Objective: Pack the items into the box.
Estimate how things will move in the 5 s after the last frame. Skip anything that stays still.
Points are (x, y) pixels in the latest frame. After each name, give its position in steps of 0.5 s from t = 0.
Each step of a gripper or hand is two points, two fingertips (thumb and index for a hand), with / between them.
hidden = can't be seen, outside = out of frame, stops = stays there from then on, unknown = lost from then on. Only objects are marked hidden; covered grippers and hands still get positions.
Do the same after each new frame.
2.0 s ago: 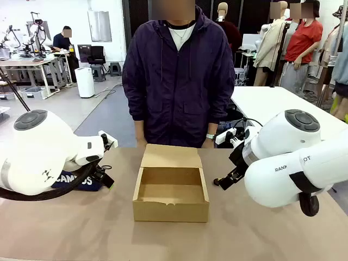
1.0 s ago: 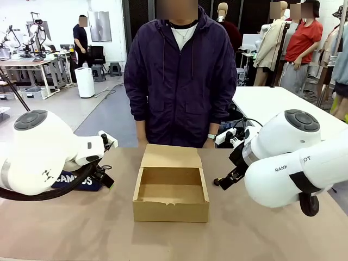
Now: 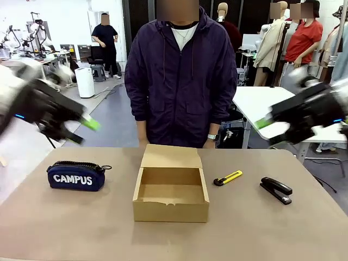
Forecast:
hand on the left: (149, 151)/(146, 156) (149, 151)/(146, 156) (150, 150)/(146, 155) (150, 150)/(146, 155) (145, 150)/(142, 155) (141, 150)/(137, 155) (136, 151)/(133, 156) (142, 150)/(139, 155) (148, 150)/(145, 155) (154, 149)/(151, 154) (148, 150)/(144, 155)
hand on the right: (203, 150)/(207, 156) (203, 150)/(207, 156) (206, 147)/(212, 152) (250, 152)/(268, 162) (248, 154)/(264, 166) (241, 149)/(256, 161) (235, 144)/(247, 156) (229, 146)/(238, 156) (222, 148)/(229, 156) (216, 150)/(219, 156) (209, 150)/(212, 156)
robot's left gripper: (98, 129)/(84, 142) outside outside outside stops
robot's right gripper: (269, 144)/(256, 128) outside outside outside outside outside/(346, 134) (312, 152)/(288, 147) (315, 154)/(291, 148) (296, 167)/(273, 165) (291, 176)/(268, 176) (290, 176)/(268, 176)

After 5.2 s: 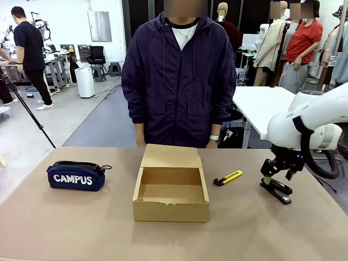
black stapler: (276, 190) (276, 190) (276, 190) (276, 190) (277, 189) (294, 171) (308, 153) (278, 143) (216, 137) (176, 157) (173, 178)
robot's right gripper: (288, 179)/(267, 181) (281, 181)/(265, 187) (284, 192)/(265, 196) (279, 190)/(269, 192) (278, 191)/(270, 192) (293, 168)/(285, 169) (307, 156)/(298, 157) (286, 145)/(278, 146) (205, 129)/(202, 134) (175, 156)/(174, 162) (169, 180)/(167, 186)

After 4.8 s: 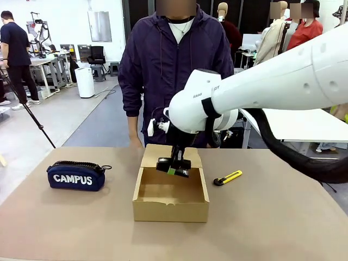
black stapler: (173, 167) (171, 195) stops
hand on the left: (142, 147)/(138, 153) (140, 146)/(136, 151) (139, 146)/(135, 151) (140, 146)/(136, 151) (140, 147)/(137, 152) (141, 147)/(137, 152) (141, 147)/(137, 152) (126, 143)/(118, 150) (107, 138)/(94, 147) (102, 139)/(88, 149) (101, 143)/(86, 153)
hand on the right: (207, 147)/(210, 152) (207, 147)/(210, 152) (207, 147)/(210, 152) (207, 147)/(211, 152) (208, 147)/(211, 152) (208, 147)/(212, 152) (208, 147)/(212, 152) (206, 147)/(210, 152) (204, 146)/(207, 151) (200, 146)/(204, 151) (196, 146)/(200, 151)
robot's right gripper: (171, 167)/(170, 173) (170, 194)/(168, 200) (170, 192)/(168, 201) (177, 175)/(173, 189) (200, 146)/(194, 153) (276, 154)/(268, 142) (299, 149)/(300, 125) (295, 153)/(294, 131) stops

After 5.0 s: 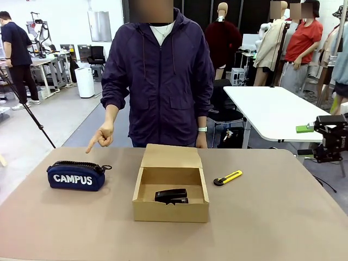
hand on the left: (101, 143)/(86, 153) (104, 143)/(92, 152) (116, 142)/(107, 149) (141, 143)/(136, 146) (135, 145)/(131, 149) stops
hand on the right: (196, 146)/(200, 151) (198, 146)/(202, 151) (205, 147)/(209, 152) (209, 148)/(213, 153) stops
robot's left gripper: outside (11, 123)/outside (74, 159)/(47, 163) (70, 157)/(43, 153) (74, 161)/(49, 156) (96, 160)/(84, 149) (73, 165)/(75, 149) (75, 166)/(77, 150) (72, 175)/(81, 160) (72, 183)/(84, 169) (71, 185)/(83, 172)

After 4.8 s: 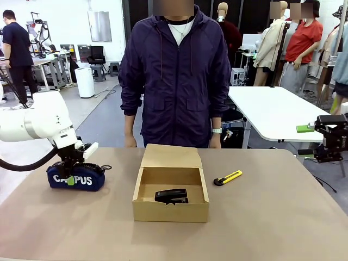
navy CAMPUS pencil case: (77, 176) (77, 176) (77, 175) (73, 168) (65, 154) (67, 149) (79, 148) (126, 159) (164, 172) (168, 183) (169, 186)
robot's left gripper: (71, 184)/(83, 171) (73, 184)/(81, 175) (76, 180)/(78, 178) (77, 177)/(78, 176) (64, 152)/(65, 151) (64, 150)/(65, 149) (82, 150)/(82, 149) (143, 162)/(143, 160) (166, 173)/(166, 172) (167, 189)/(168, 188) (169, 193)/(170, 190)

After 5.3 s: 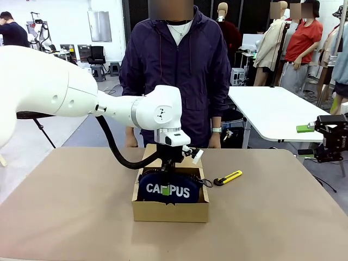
hand on the right: (209, 147)/(213, 152) (209, 147)/(213, 152) (210, 147)/(213, 152) (210, 147)/(214, 152) (210, 146)/(214, 150) (209, 141)/(212, 148) (207, 135)/(210, 145) (215, 144)/(222, 158) (216, 147)/(223, 162) (212, 145)/(214, 157) (207, 142)/(205, 151)
robot's left gripper: (167, 194)/(171, 187) (160, 178)/(167, 167) (125, 140)/(126, 129) (60, 139)/(51, 141) (40, 134)/(33, 147) stops
robot's right gripper: (297, 153)/(296, 130) (297, 153)/(296, 130) (297, 153)/(296, 130) (297, 153)/(296, 130) (297, 153)/(296, 130) (297, 153)/(296, 130) (297, 153)/(296, 130) (297, 153)/(296, 130) (297, 153)/(296, 131) (266, 152)/(249, 140) (256, 160)/(236, 163)

